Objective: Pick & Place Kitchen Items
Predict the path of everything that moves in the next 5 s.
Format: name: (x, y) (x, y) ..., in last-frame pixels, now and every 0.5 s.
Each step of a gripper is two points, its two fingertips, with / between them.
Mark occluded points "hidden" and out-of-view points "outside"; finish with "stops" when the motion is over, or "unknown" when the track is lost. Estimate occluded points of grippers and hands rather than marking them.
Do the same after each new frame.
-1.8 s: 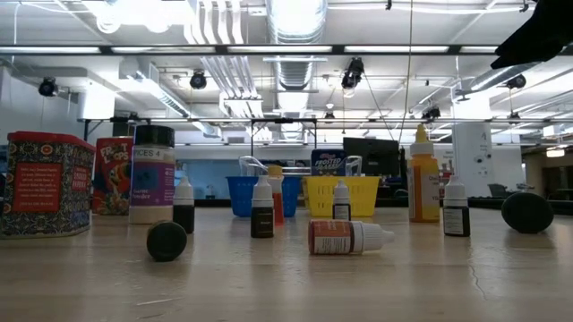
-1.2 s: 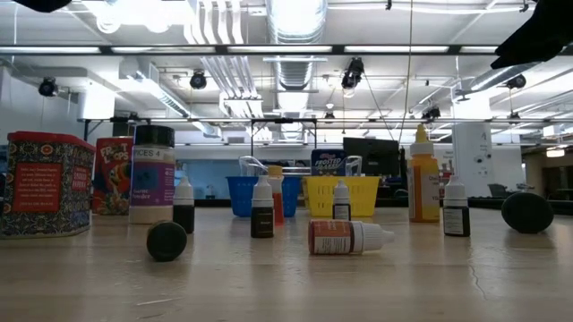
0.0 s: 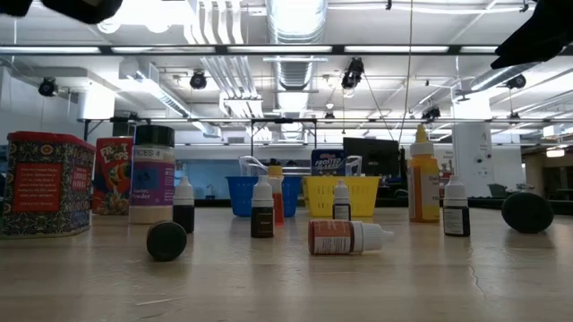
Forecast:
green cereal box: hidden (194, 9) (255, 58) (273, 121) (285, 160) (290, 176) (292, 181) stops
robot's left gripper: outside outside (257, 61)/(254, 62) (277, 129)/(276, 131) (286, 168)/(285, 171) (288, 172)/(288, 176) (288, 164)/(287, 169) (259, 102)/(259, 103) (209, 52)/(207, 47) (164, 82)/(162, 76) (133, 92)/(119, 87)

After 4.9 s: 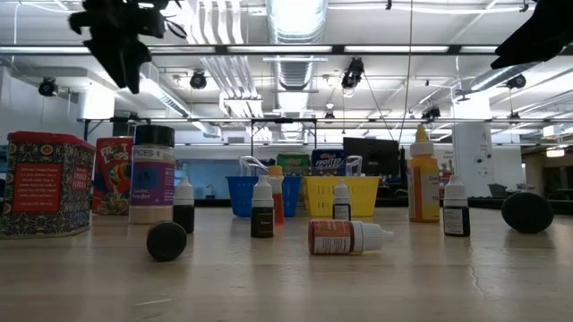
red Froot Loops cereal box: (115, 175) (115, 175) (115, 175) (115, 175) (115, 175) (115, 175) (115, 171) (151, 141) (212, 102) (252, 107) (267, 139)
robot's left gripper: (136, 94)/(124, 89) (137, 108)/(122, 102) (139, 119)/(124, 111) (136, 139)/(118, 132) (137, 169)/(118, 166) (138, 175)/(119, 174) (133, 173)/(122, 172) (156, 149)/(149, 147) (228, 80)/(226, 78) (268, 106)/(268, 106) (284, 145)/(283, 147)

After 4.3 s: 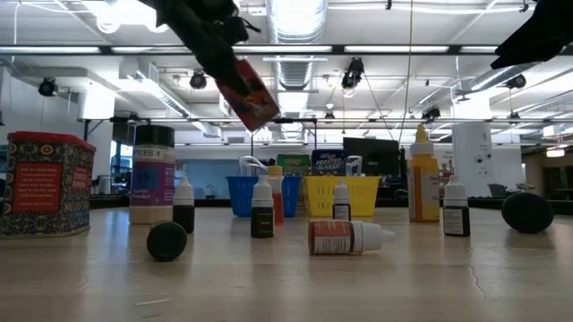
red Froot Loops cereal box: (246, 95) (261, 126) (275, 157) (284, 174) (295, 180) stops
robot's left gripper: (252, 97)/(250, 96) (283, 129)/(283, 130) (283, 164)/(283, 167) (288, 171)/(286, 175) (287, 160)/(285, 166) (245, 82)/(248, 82) (177, 66)/(177, 62) (158, 113)/(155, 114) stops

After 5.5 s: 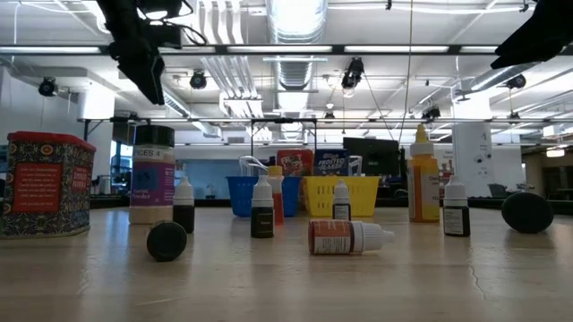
robot's left gripper: (163, 103)/(158, 103) (156, 100)/(150, 104) (151, 102)/(145, 106) (145, 105)/(137, 109) (150, 115)/(145, 119) (155, 136)/(153, 141) (153, 142)/(149, 147) (151, 151)/(147, 154) stops

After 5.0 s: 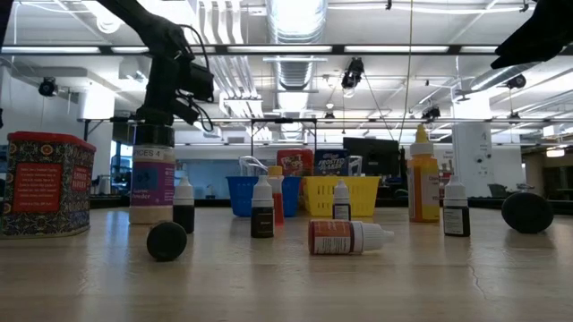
purple-pink cereal box: hidden (172, 143) (227, 105) (239, 125) (250, 146) (256, 158) (261, 171) (265, 179) stops
robot's left gripper: (150, 155)/(148, 157) (164, 121)/(165, 122) (207, 92)/(215, 88) (223, 103)/(233, 99) (229, 129)/(241, 126) (236, 143)/(248, 140) (236, 151)/(253, 147) (243, 143)/(262, 137) (241, 75)/(257, 68) (200, 18)/(212, 10) (179, 27)/(183, 16)

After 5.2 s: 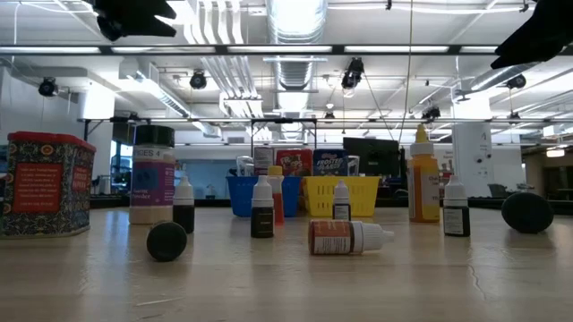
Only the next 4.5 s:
garlic powder jar with purple label: (152, 175) (152, 175) (152, 175) (152, 175) (152, 175) (152, 175) (152, 175) (152, 175) (154, 171) (158, 161)
robot's left gripper: (176, 32)/(178, 16) (174, 35)/(166, 18) (145, 61)/(133, 46) (132, 72)/(116, 54) (137, 102)/(116, 85) (149, 116)/(130, 104) (158, 138)/(143, 132) (167, 151)/(156, 146) (166, 151)/(158, 147) (167, 147)/(160, 141)

